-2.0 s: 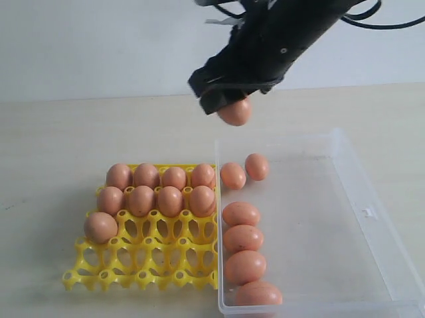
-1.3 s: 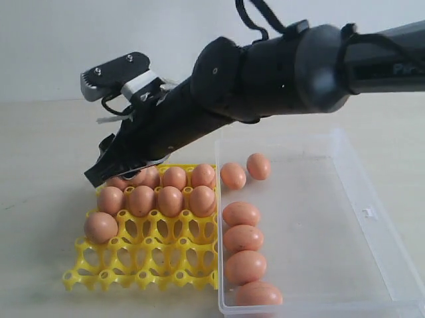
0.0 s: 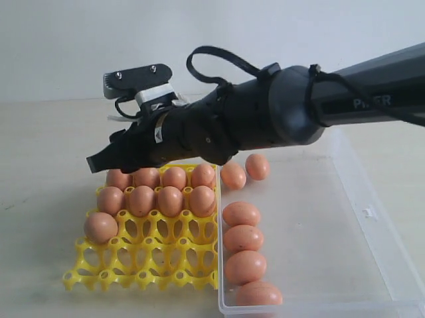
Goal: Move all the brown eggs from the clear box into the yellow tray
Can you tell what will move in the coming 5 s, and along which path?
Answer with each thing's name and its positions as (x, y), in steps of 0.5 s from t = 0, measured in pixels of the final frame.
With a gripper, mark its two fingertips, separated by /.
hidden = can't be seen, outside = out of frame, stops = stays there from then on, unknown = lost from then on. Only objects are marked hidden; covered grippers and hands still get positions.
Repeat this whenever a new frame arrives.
robot's right gripper: (114, 153)/(143, 143) (104, 183)/(133, 169) (100, 193)/(127, 173) (100, 202)/(126, 181) (93, 201)/(117, 177) (90, 201)/(114, 175) (100, 215)/(121, 186) (103, 221)/(122, 189) (100, 225)/(117, 192) (106, 231)/(122, 198) (107, 230)/(124, 197)

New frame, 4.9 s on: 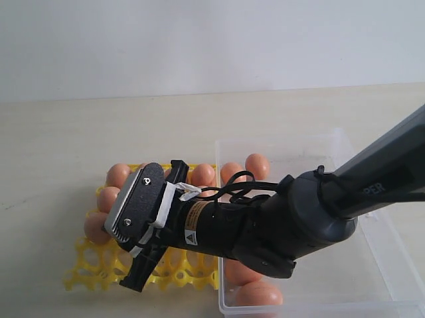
robot's right gripper: (108, 230)/(124, 197) (104, 229)/(124, 192) (140, 151)/(152, 140) (255, 112)/(255, 112) (253, 115)/(254, 115) (245, 91)/(245, 91) (245, 94)/(245, 94) (271, 124)/(305, 119) (245, 145)/(275, 143) (240, 156)/(267, 155) (238, 163)/(264, 163)

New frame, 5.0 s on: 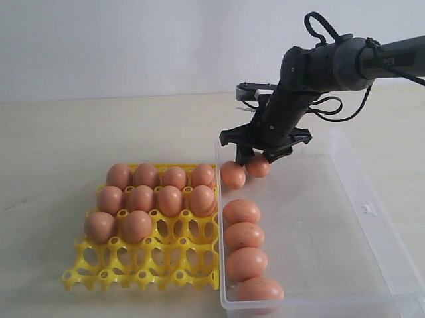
brown egg: (257, 164) (257, 151) (241, 133) hidden hidden hidden hidden hidden hidden hidden hidden
brown egg: (242, 212) (241, 204) (241, 198) hidden hidden (241, 193) stops
robot's right gripper: (238, 163)/(264, 163) (240, 162)/(262, 160) (228, 112)/(253, 109) (172, 136)/(201, 125) (125, 192)/(148, 166) (131, 210)/(151, 182) (145, 221)/(165, 194) (139, 208)/(161, 183) (141, 215)/(162, 190) (141, 216)/(163, 190) (135, 188)/(163, 160)

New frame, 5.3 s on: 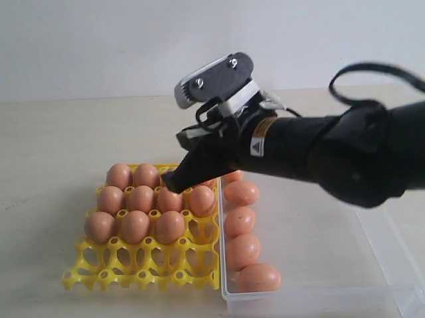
brown egg: (241, 193) (241, 193) (241, 193) (241, 193) (241, 193) (241, 193) (241, 193) (243, 173) (249, 123) (203, 156) (150, 181)
robot's right gripper: (184, 137)/(186, 135) (267, 116)/(275, 114) (255, 176)/(275, 162) (247, 183)/(257, 162) (240, 182)/(249, 154) (235, 197)/(240, 168) (237, 210)/(241, 182) (235, 207)/(239, 183) (232, 143)/(250, 122) (179, 184)/(211, 170) (127, 209)/(161, 190)

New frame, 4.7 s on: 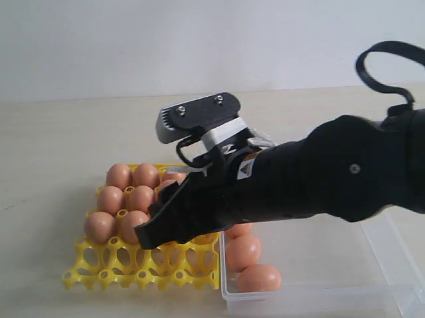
brown egg: (175, 187) (134, 178) (124, 175) (107, 187) (99, 225) (101, 240) (102, 206) hidden hidden hidden hidden
robot's right gripper: (153, 215)/(186, 197) (116, 195)/(151, 178) (105, 191)/(140, 171) (89, 199)/(126, 179) (80, 247)/(116, 224) (79, 275)/(114, 249) (85, 219)/(118, 195) (110, 211)/(139, 185) (104, 225)/(130, 195) (62, 233)/(91, 205) (48, 243)/(80, 217)

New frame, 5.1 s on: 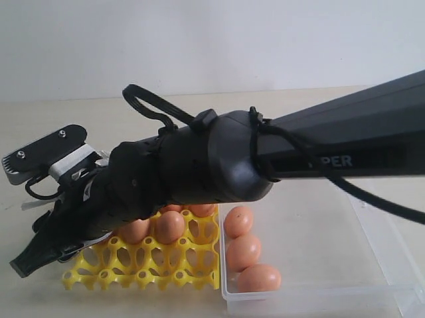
robot's right gripper: (46, 242)/(79, 217) (51, 260)/(85, 236) (55, 263)/(89, 242) (55, 262)/(89, 240) (61, 267)/(96, 246) (60, 263)/(95, 243) (57, 259)/(95, 238) (55, 255)/(95, 234) (54, 253)/(95, 234) (55, 255)/(95, 235) (88, 214)/(106, 200)

